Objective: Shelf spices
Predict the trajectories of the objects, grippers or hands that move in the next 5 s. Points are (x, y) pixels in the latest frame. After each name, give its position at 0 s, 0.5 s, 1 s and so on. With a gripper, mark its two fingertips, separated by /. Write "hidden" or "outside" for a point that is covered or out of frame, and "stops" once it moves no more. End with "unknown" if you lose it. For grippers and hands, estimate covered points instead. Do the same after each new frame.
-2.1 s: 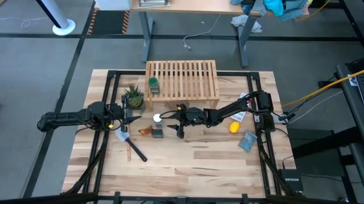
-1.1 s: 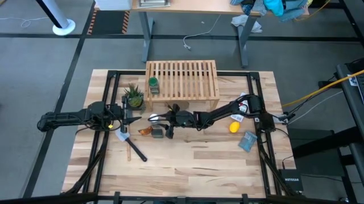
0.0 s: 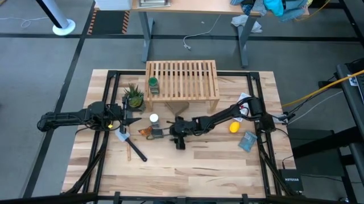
dark spice tin: (158, 133) (158, 133) (158, 133) (158, 133) (157, 133) (155, 134) (156, 121) (164, 98) (168, 87) (168, 89) (168, 90)
robot's right gripper: (170, 141)/(170, 133) (164, 138)/(165, 129) (160, 137)/(161, 128) (159, 137)/(160, 128) (158, 135)/(159, 127) (155, 136)/(155, 132) (155, 125)/(156, 120) (164, 97)/(165, 92) (168, 90)/(169, 85) stops

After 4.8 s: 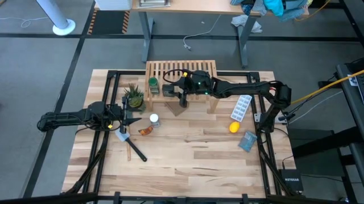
robot's right gripper: (169, 92)/(170, 85) (167, 91)/(169, 83) (166, 88)/(167, 80) (163, 99)/(164, 90) (164, 125)/(163, 117) (156, 127)/(156, 118) (149, 131)/(148, 123) (150, 129)/(149, 121) (150, 127)/(150, 126) (150, 129)/(150, 129) (151, 130)/(151, 130)

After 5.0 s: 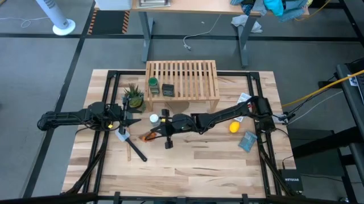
orange spice packet: (148, 136) (160, 116) (168, 105) (176, 94) (182, 85) (181, 84) (179, 82) (184, 83) (187, 85) stops
robot's right gripper: (151, 130)/(151, 130) (163, 110)/(163, 110) (182, 95)/(182, 95) (189, 85)/(189, 85) (185, 78)/(185, 78) (185, 77)/(185, 77) (185, 78)/(185, 78) (186, 79)/(186, 79) (189, 77)/(189, 77) (191, 82)/(191, 82) (192, 79)/(192, 79)

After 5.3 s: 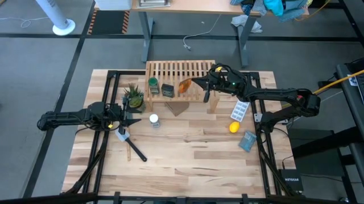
robot's left gripper: (142, 113)/(141, 119) (142, 113)/(141, 119) (142, 113)/(141, 119) (142, 113)/(141, 119) (142, 113)/(141, 119) (142, 113)/(141, 119) (142, 114)/(141, 120) (145, 118)/(145, 124) (148, 116)/(148, 122) (151, 117)/(151, 123) (156, 121)/(156, 127)
robot's right gripper: (192, 79)/(192, 79) (190, 81)/(190, 81) (189, 81)/(189, 81) (190, 80)/(190, 79) (189, 81)/(191, 77) (191, 85)/(193, 79) (187, 117)/(187, 111) (180, 127)/(181, 121) (173, 127)/(174, 121) (165, 125)/(166, 119) (164, 124)/(165, 119)

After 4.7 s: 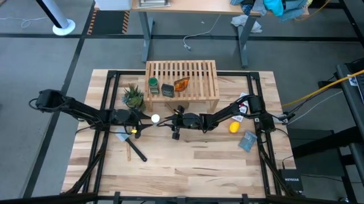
white-capped spice jar: (155, 121) (156, 123) (157, 125) (159, 125) (162, 126) (166, 126) (167, 127) (168, 128) stops
robot's left gripper: (152, 119)/(153, 125) (159, 121)/(159, 127) (161, 123)/(161, 129) (161, 123)/(161, 130) (162, 122)/(162, 129) (162, 119)/(162, 126) (158, 120)/(159, 126) (158, 121)/(159, 128) (160, 120)/(161, 126) (161, 125)/(161, 127) (160, 128)/(160, 128)
robot's right gripper: (164, 124)/(165, 119) (164, 125)/(165, 120) (164, 128)/(165, 120) (163, 128)/(165, 119) (165, 130)/(167, 121) (165, 132)/(167, 123) (165, 132)/(167, 123) (165, 132)/(167, 123) (167, 131)/(169, 122) (175, 135)/(176, 128) (175, 132)/(176, 128)

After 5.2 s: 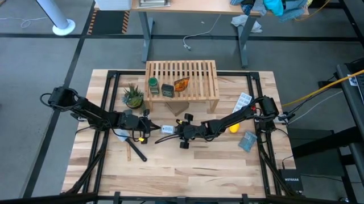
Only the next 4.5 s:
white-capped spice jar: (169, 130) (171, 130) (173, 130) (173, 130) (174, 130) (174, 130) stops
robot's left gripper: (160, 128)/(160, 128) (163, 129)/(163, 129) (167, 128)/(167, 128) (167, 127)/(167, 127) (169, 128)/(169, 128) (169, 128)/(169, 128) stops
robot's right gripper: (175, 132)/(175, 128) (172, 132)/(173, 127) (172, 132)/(173, 127) (172, 132)/(173, 127) (171, 132)/(172, 127) (170, 132)/(171, 127) (170, 132)/(171, 127) (174, 132)/(175, 127) (186, 128)/(188, 124) (189, 128)/(190, 127)

